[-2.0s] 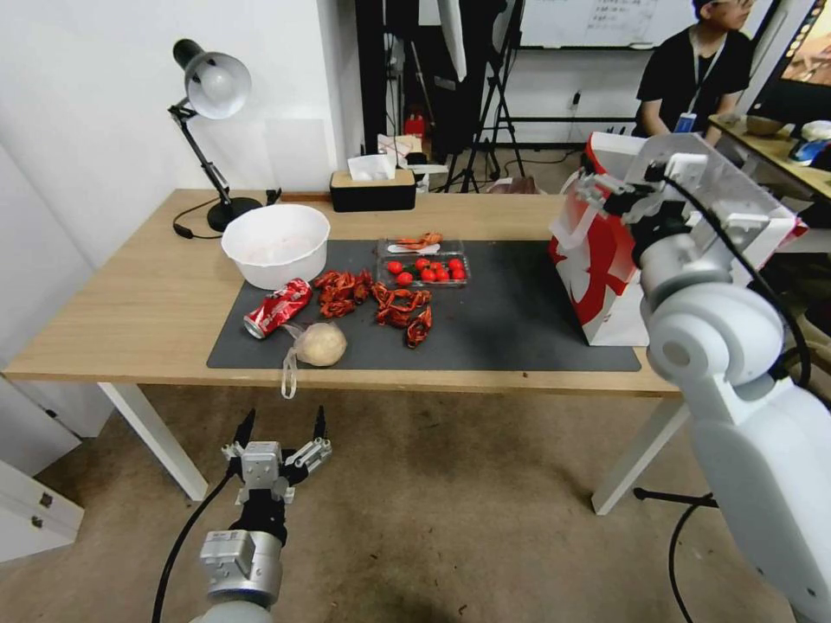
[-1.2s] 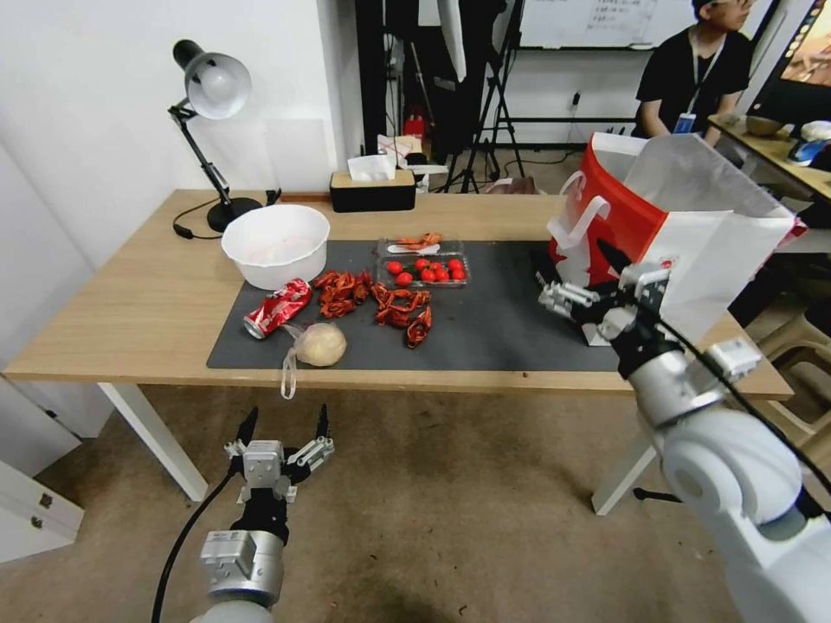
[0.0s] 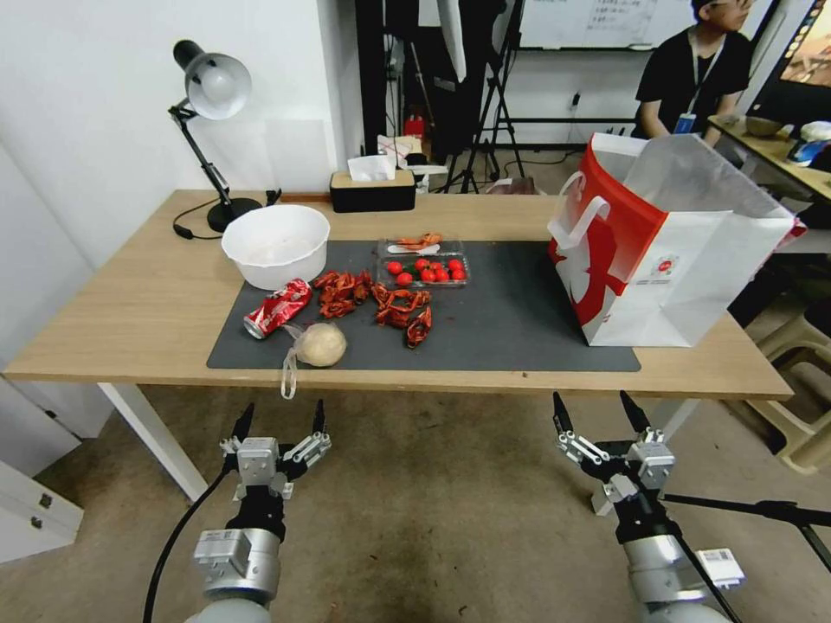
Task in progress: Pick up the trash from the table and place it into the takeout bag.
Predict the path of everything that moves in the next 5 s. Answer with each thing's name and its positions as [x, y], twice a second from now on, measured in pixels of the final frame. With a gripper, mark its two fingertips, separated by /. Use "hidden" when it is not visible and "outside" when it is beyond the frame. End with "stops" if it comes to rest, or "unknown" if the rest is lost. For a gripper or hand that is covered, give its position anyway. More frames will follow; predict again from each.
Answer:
bun in clear plastic bag: [318, 345] [318, 345] [318, 345] [319, 345] [320, 345] [322, 344] [327, 331] [340, 306] [370, 274] [417, 251] [480, 219]
robot's left gripper: [255, 406]/[321, 402] [250, 393]/[316, 389] [276, 324]/[336, 325] [296, 325]/[352, 334] [297, 340]/[351, 347] [301, 344]/[350, 348] [318, 344]/[341, 346] [326, 335]/[328, 335] [356, 285]/[358, 286] [406, 259]/[408, 260] [475, 233]/[477, 235]
robot's right gripper: [620, 393]/[556, 396] [616, 395]/[553, 397] [609, 391]/[546, 397] [603, 386]/[540, 391] [606, 392]/[542, 396] [607, 392]/[544, 397] [608, 393]/[544, 397] [604, 392]/[541, 397] [604, 392]/[540, 397] [608, 394]/[543, 398] [611, 396]/[545, 399]

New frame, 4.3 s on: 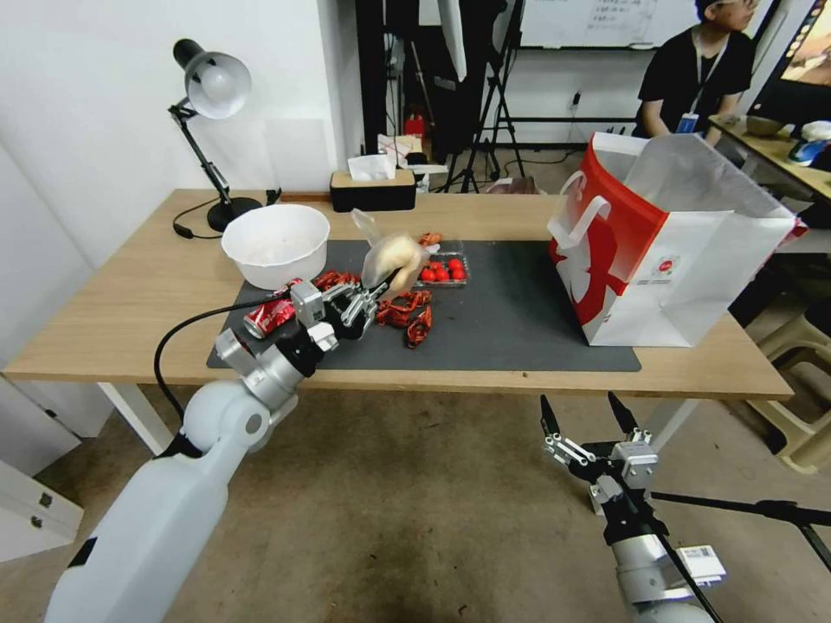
bun in clear plastic bag: [392, 263] [455, 232] [517, 200] [586, 166] [655, 133] [641, 142] [651, 147] [662, 160] [662, 170] hidden hidden
robot's left gripper: [391, 270]/[393, 271] [435, 243]/[437, 245] [505, 222]/[507, 223] [535, 206]/[537, 207] [649, 138]/[651, 140] [635, 144]/[637, 145] [650, 150]/[652, 152] [659, 157]/[664, 167] [652, 126]/[674, 164] [638, 104]/[673, 157] [578, 95]/[635, 130]

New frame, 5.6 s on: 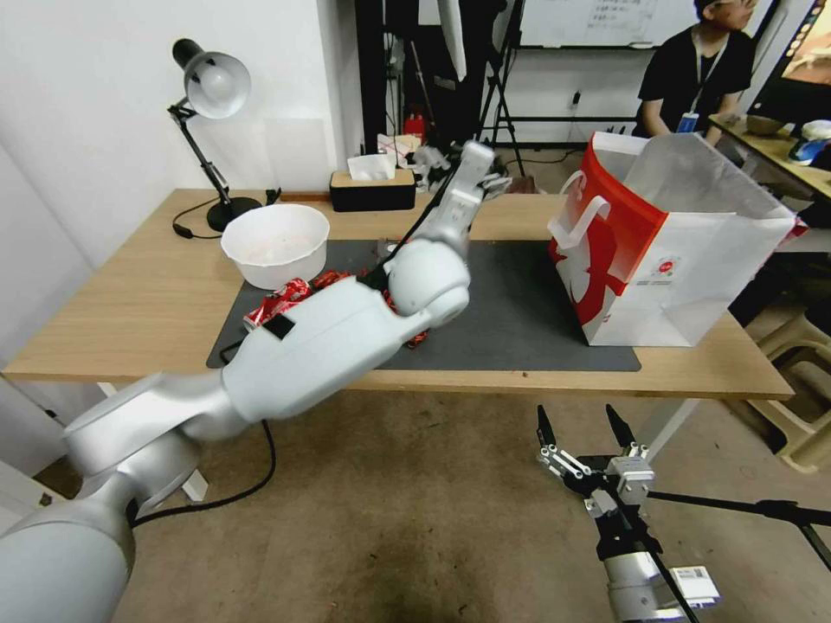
robot's left gripper: [443, 132]/[502, 155] [367, 203]/[424, 222] [305, 236]/[365, 249] [270, 276]/[332, 285] [271, 325]/[332, 330] [263, 339]/[324, 344] [262, 346]/[323, 349] [249, 343]/[311, 343] [245, 286]/[301, 291] [253, 289]/[305, 297] [259, 296]/[309, 306]

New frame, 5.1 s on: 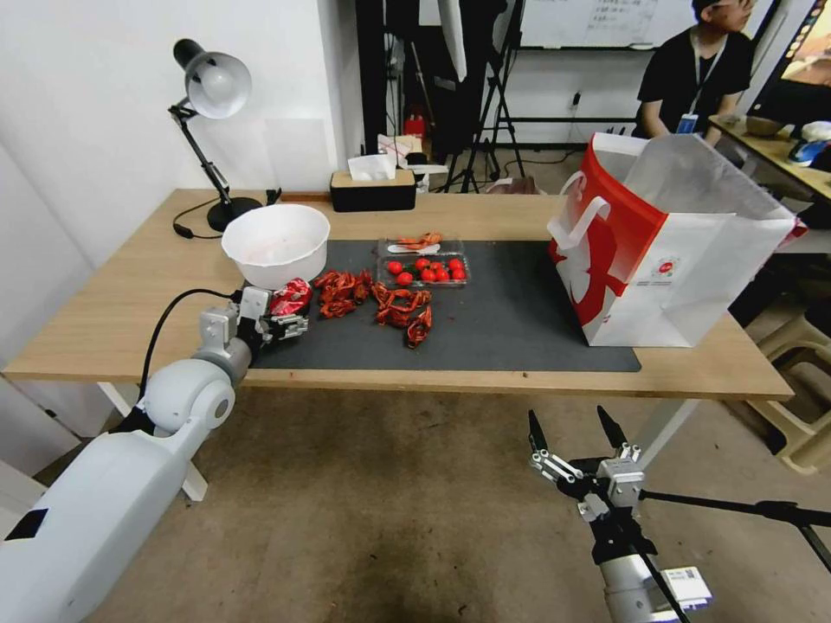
crushed red soda can: [278, 308] [280, 307] [280, 303] [298, 284] [369, 228] [451, 180] [558, 148] [679, 116] [672, 143] [649, 184] hidden
robot's left gripper: [259, 297]/[309, 306] [267, 304]/[298, 310] [271, 307]/[288, 309] [284, 278]/[301, 281] [344, 215]/[360, 221] [442, 178]/[456, 186] [551, 139]/[566, 149] [658, 114]/[676, 125] [657, 126]/[668, 144] [658, 144]/[666, 167] [656, 101]/[679, 161]

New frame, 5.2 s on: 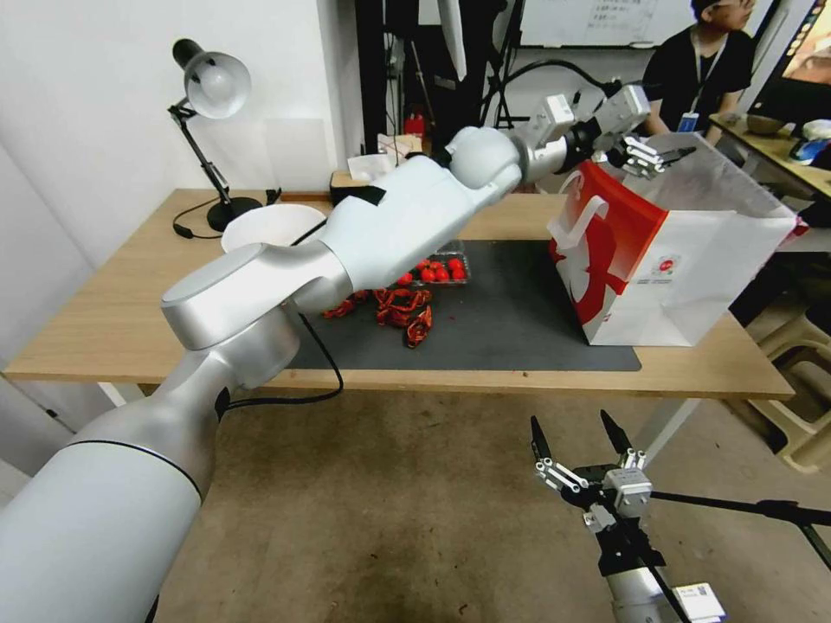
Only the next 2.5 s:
robot's left gripper: [655, 93]/[681, 156] [668, 85]/[701, 147] [576, 80]/[634, 115] [414, 149]/[474, 167] [290, 226]/[353, 236] [246, 310]/[312, 313]

